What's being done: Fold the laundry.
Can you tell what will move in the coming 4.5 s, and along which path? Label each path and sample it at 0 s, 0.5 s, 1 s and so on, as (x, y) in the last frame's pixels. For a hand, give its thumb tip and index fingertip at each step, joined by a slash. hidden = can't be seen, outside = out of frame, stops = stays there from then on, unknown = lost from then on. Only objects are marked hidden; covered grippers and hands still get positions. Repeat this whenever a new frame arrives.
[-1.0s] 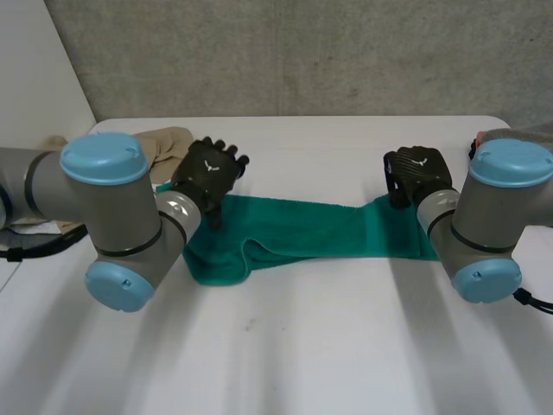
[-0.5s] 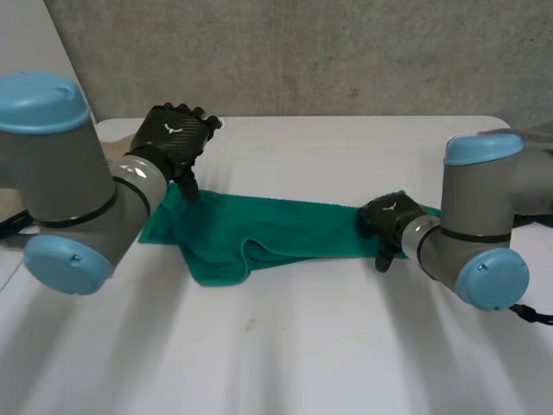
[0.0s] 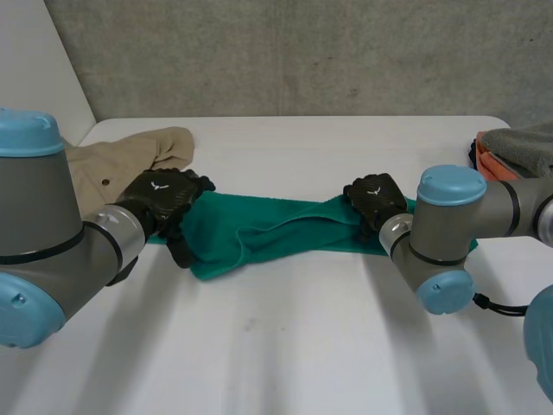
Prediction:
green towel: (292, 227) (296, 227) (294, 232) (290, 241) (285, 251) (310, 217) (335, 173) (326, 204) (283, 232) (269, 86)
left robot hand: (185, 264)/(212, 187) (194, 293)/(214, 222) (189, 271)/(206, 204) (179, 245)/(193, 182) (169, 218)/(180, 159) (200, 235)/(207, 180) (194, 234)/(189, 211) (122, 229)/(129, 208) (106, 199)/(129, 177) outside
right robot hand: (364, 233)/(350, 199) (385, 190)/(370, 164) (392, 196)/(380, 168) (394, 215)/(383, 190) (395, 235)/(385, 212) (391, 147)/(383, 124) (427, 54)/(419, 26) (450, 93)/(444, 73) (437, 193)/(418, 173) outside

